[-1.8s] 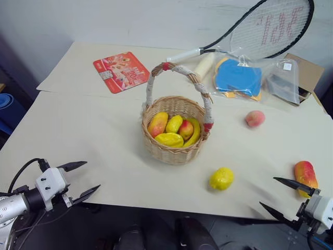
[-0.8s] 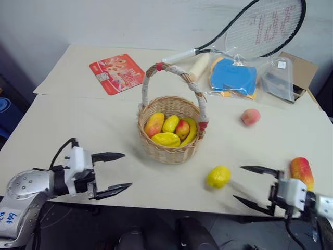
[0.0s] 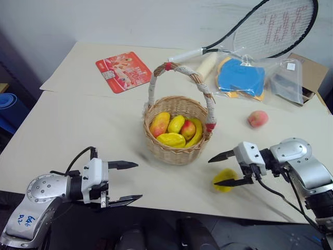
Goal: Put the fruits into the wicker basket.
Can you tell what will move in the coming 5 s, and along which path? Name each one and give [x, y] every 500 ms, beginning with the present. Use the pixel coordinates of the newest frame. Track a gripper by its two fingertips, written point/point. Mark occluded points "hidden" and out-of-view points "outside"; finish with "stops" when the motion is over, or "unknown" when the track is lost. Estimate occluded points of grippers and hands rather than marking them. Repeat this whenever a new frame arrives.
yellow lemon: [225, 180] [223, 179] [221, 178] [198, 158] [165, 132] [165, 133] [162, 133] [159, 134] [157, 134] [157, 133] [153, 133]
pink peach: [258, 119] [257, 118] [257, 118] [258, 117] [259, 117] [259, 117] [256, 116] [252, 114] [251, 113] [251, 114] [217, 149]
red and yellow mango: [309, 181] [308, 180] hidden hidden [311, 179] [310, 180] [307, 177] [304, 174] hidden hidden [298, 170]
wicker basket: [178, 123] [177, 123] [177, 123] [177, 122] [177, 121] [179, 121] [176, 121] [172, 121] [171, 121] [171, 120] [166, 120]
left gripper: [139, 165]/[143, 195] [141, 161]/[146, 192] [142, 161]/[146, 191] [137, 152]/[144, 181] [129, 141]/[142, 167] [133, 132]/[146, 160] [131, 126]/[141, 154] [135, 119]/[144, 148] [138, 119]/[147, 149] [137, 123]/[147, 153] [127, 136]/[135, 163]
right gripper: [208, 162]/[213, 184] [217, 158]/[224, 186] [213, 165]/[219, 186] [192, 149]/[193, 167] [164, 116]/[158, 141] [195, 124]/[191, 155] [272, 152]/[254, 169] [277, 115]/[255, 124] [265, 101]/[246, 107] [255, 105]/[242, 112] [208, 134]/[206, 154]

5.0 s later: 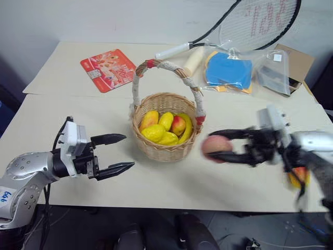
yellow lemon: [153, 133] [157, 132] [161, 134] [166, 136] [162, 136] [161, 137] [161, 137] [160, 137] [161, 136] [165, 137] [159, 138]
pink peach: [217, 149] [172, 130] [184, 131] [196, 133] [191, 133] [191, 133] [191, 133] [190, 133] [190, 131] [194, 131] [187, 129]
red and yellow mango: [298, 170] [303, 172] [306, 174] hidden [305, 176] [300, 172] [295, 167] [272, 158] [198, 126] [177, 118] [171, 120]
wicker basket: [166, 120] [170, 119] [173, 120] [179, 122] [174, 123] [174, 123] [174, 123] [173, 123] [172, 122] [175, 122] [168, 122]
left gripper: [127, 136]/[135, 163] [126, 141]/[135, 167] [131, 138]/[140, 164] [144, 138]/[149, 167] [157, 145]/[161, 175] [153, 146]/[158, 176] [150, 146]/[155, 176] [141, 143]/[148, 171] [123, 137]/[135, 162] [122, 142]/[136, 167] [125, 138]/[138, 164]
right gripper: [208, 134]/[206, 154] [166, 116]/[161, 133] [201, 127]/[192, 148] [259, 143]/[244, 164] outside outside outside [269, 149]/[257, 163] [196, 118]/[186, 136] [196, 118]/[191, 140] [225, 109]/[219, 131]

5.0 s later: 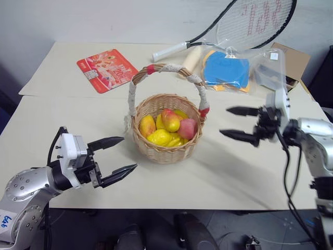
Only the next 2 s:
yellow lemon: [159, 138] [162, 139] [239, 100] [260, 99] [259, 101]
pink peach: [187, 129] [193, 132] [270, 112] [287, 116] [286, 118]
red and yellow mango: [171, 120] [175, 122] [265, 94] [286, 99] [284, 102]
wicker basket: [168, 122] [173, 123] [261, 95] [281, 100] [279, 102]
left gripper: [125, 138]/[138, 164] [129, 136]/[141, 161] [140, 131]/[150, 157] [144, 129]/[153, 155] [129, 142]/[139, 166]
right gripper: [225, 109]/[219, 131] [190, 113]/[189, 118] [281, 92]/[277, 96] [303, 102]/[293, 105] [282, 133]/[267, 149]

